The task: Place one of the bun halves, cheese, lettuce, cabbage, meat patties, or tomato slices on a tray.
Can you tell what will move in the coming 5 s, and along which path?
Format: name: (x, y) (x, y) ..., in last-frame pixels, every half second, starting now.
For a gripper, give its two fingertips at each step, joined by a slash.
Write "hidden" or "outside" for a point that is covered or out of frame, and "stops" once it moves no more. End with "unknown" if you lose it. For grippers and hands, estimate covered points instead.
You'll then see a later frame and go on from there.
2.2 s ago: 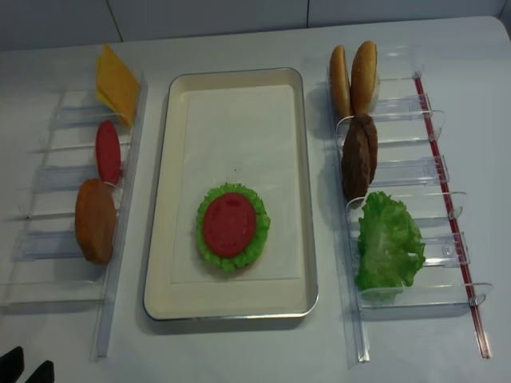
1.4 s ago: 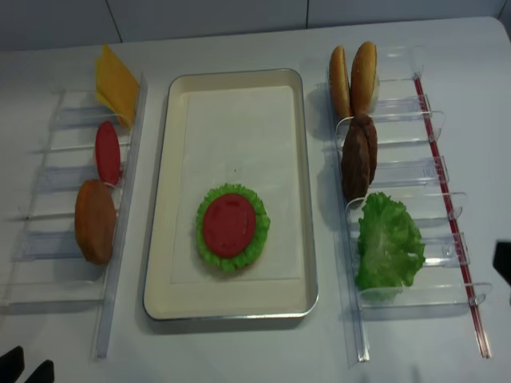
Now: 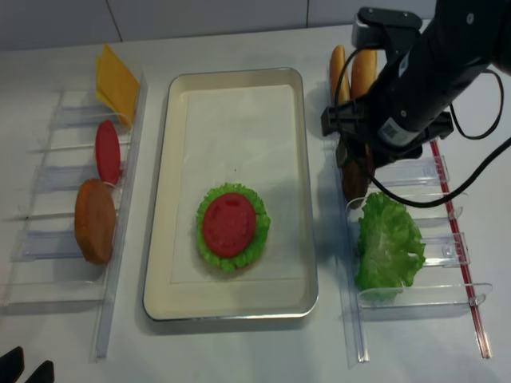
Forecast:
brown meat patty: (355, 162) (355, 162) (355, 162) (354, 162) (354, 162) (356, 156) (357, 148) (319, 150) (245, 180) (223, 195) (220, 207)
right gripper: (339, 165)/(371, 167) (339, 173)/(369, 175) (340, 179)/(368, 182) (347, 180)/(366, 182) (354, 178)/(365, 180) (357, 170)/(368, 172) (361, 160)/(372, 162) (325, 153)/(337, 156) (252, 186)/(262, 191) (231, 199)/(240, 204) (228, 208)/(237, 215)

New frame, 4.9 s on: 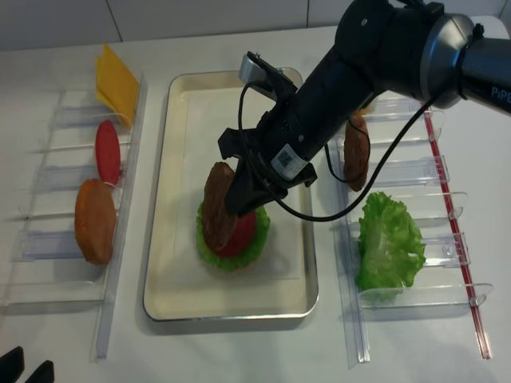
brown meat patty: (220, 206) (222, 209) (224, 213) (226, 216) (228, 219) stops
right gripper: (227, 207)/(236, 214) (231, 211)/(241, 217) (236, 214)/(245, 221) (240, 217)/(249, 224) (250, 227)/(273, 229) (274, 161)/(303, 159) (325, 99)/(354, 96) (444, 194)/(471, 204) outside outside outside

